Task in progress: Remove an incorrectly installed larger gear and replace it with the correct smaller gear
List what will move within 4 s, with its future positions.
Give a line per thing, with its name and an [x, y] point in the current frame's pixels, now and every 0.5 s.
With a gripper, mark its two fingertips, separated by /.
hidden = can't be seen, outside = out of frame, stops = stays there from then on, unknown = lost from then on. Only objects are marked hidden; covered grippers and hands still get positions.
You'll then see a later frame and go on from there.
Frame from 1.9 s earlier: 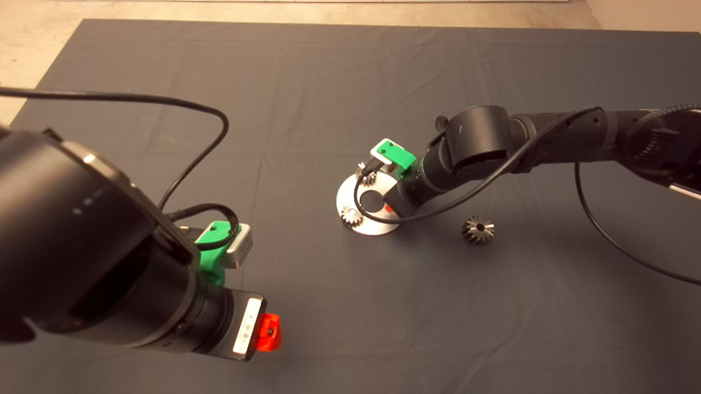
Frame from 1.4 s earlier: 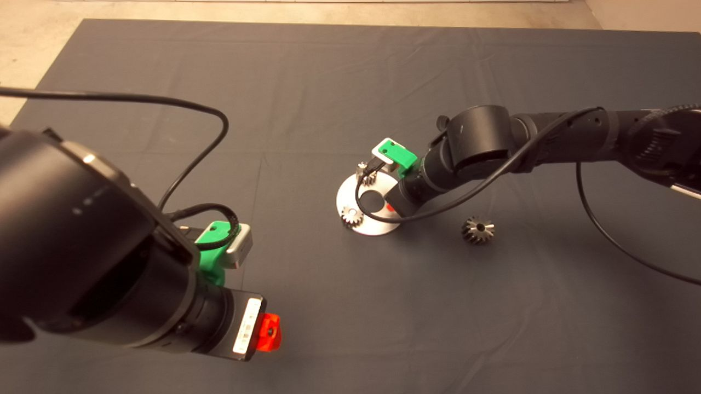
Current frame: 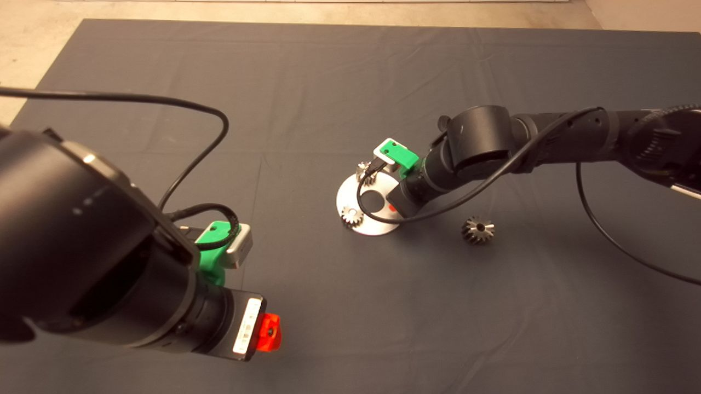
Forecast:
robot's right gripper: [395, 207]/[408, 195] [396, 207]/[408, 196] [395, 211]/[408, 199] [394, 211]/[407, 199] [395, 211]/[408, 199] [394, 212]/[409, 198] [395, 213]/[411, 195] [437, 228]/[459, 207] [488, 315]/[524, 293]

